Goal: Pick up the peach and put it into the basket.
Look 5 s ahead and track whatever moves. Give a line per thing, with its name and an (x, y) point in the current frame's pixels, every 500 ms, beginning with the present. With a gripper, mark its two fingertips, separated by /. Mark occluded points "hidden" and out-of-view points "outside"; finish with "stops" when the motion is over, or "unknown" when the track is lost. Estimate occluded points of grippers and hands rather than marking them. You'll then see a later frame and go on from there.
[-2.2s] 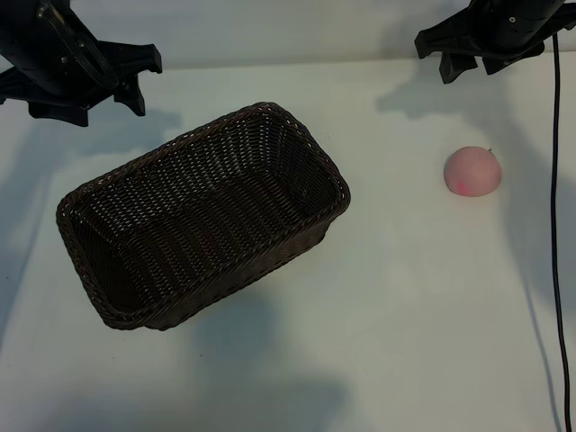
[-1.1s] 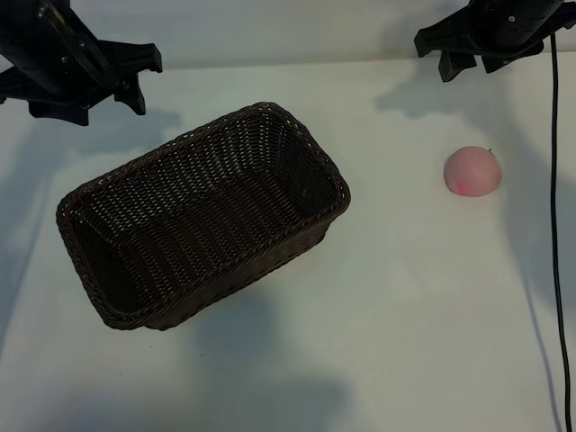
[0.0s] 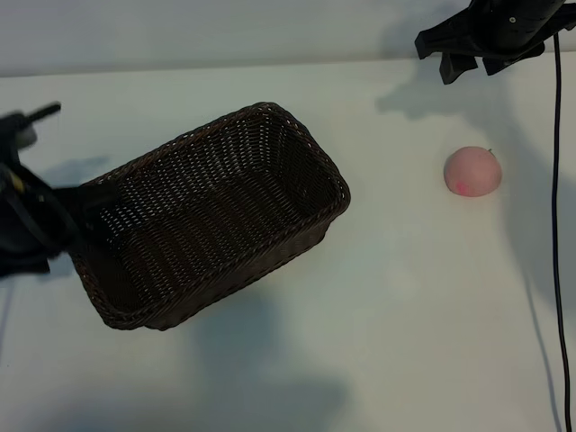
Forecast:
dark brown wicker basket: (203, 216) (203, 216) (209, 219) (215, 221) (215, 224) (218, 179) (221, 134) (247, 152) (268, 167) stops
robot's left gripper: (51, 265)/(99, 245) (75, 270)/(116, 246) (100, 273)/(125, 258) (106, 270)/(124, 259) (96, 237)/(114, 226) (87, 180)/(103, 169) (120, 134)/(134, 124) (170, 159)/(184, 150) (172, 169)/(191, 156) (146, 145)/(183, 125) (62, 124)/(109, 112)

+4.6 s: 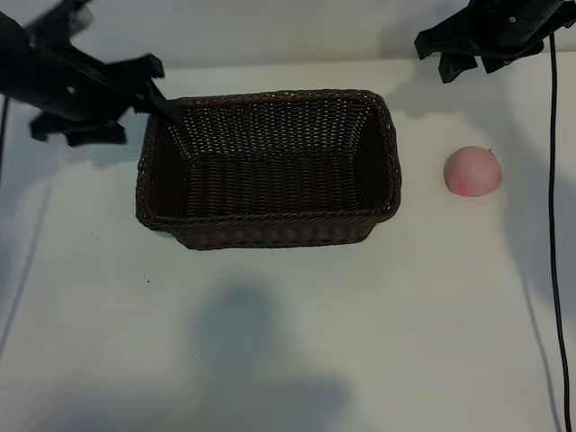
pink peach: (472, 171) (472, 171) (472, 171) (473, 170) (474, 146) (454, 130) (380, 134) (308, 139) (302, 164) (297, 181) (297, 182)
robot's left gripper: (133, 134)/(171, 114) (47, 119)/(96, 108) (40, 113)/(89, 102) (40, 112)/(89, 101) (40, 109)/(89, 98) (40, 109)/(89, 98) (40, 109)/(89, 98) (40, 109)/(89, 98) (40, 109)/(89, 98) (40, 109)/(89, 98) (51, 117)/(99, 104)
robot's right gripper: (445, 75)/(483, 67) (449, 85)/(487, 77) (468, 130)/(505, 126) (457, 162)/(491, 159) (471, 161)/(474, 161) (481, 93)/(484, 93) (421, 95)/(424, 95) (305, 126)/(308, 125) (288, 154)/(300, 148) (281, 133)/(315, 117) (382, 89)/(416, 80)

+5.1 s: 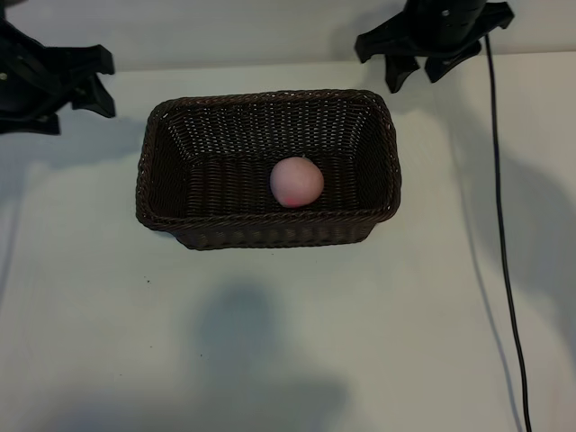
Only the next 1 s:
robot's left gripper: (63, 122)/(108, 108) (96, 133)/(137, 117) (96, 132)/(138, 116)
robot's right gripper: (392, 85)/(427, 77) (406, 81)/(441, 73) (409, 80)/(444, 72)

